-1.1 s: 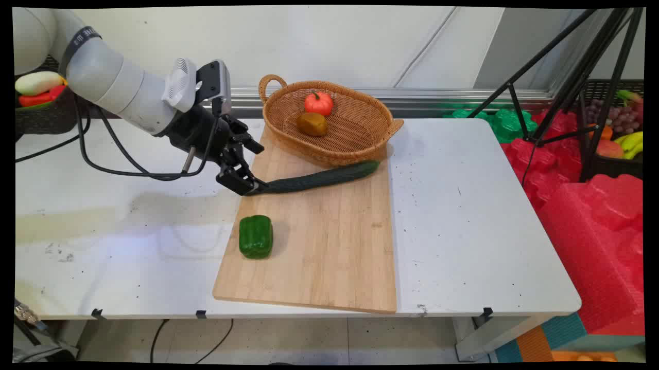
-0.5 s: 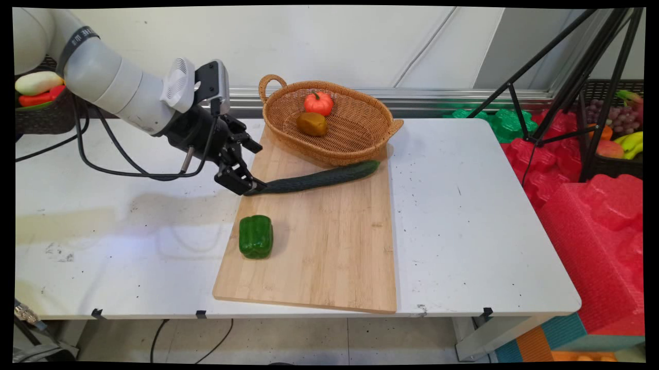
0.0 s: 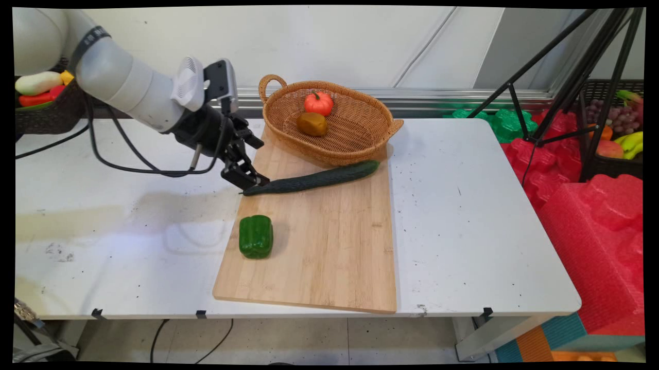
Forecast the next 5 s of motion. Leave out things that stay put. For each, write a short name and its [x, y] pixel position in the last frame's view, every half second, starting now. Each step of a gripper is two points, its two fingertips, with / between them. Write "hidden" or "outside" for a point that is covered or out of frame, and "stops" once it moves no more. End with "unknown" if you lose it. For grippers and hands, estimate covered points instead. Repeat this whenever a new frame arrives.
long dark green cucumber: [312, 181] [312, 181] [312, 181] [312, 181] [314, 185] [314, 185] [316, 166] [329, 124] [341, 92] [348, 90] [342, 103]
black robot gripper: [268, 183]/[263, 146] [289, 183]/[282, 148] [308, 191]/[301, 156] [316, 200]/[308, 166] [319, 202]/[313, 178] [315, 199]/[312, 182] [315, 183]/[313, 165] [329, 141]/[325, 123] [343, 109]/[338, 91] [348, 106]/[344, 90] [341, 117]/[339, 100]

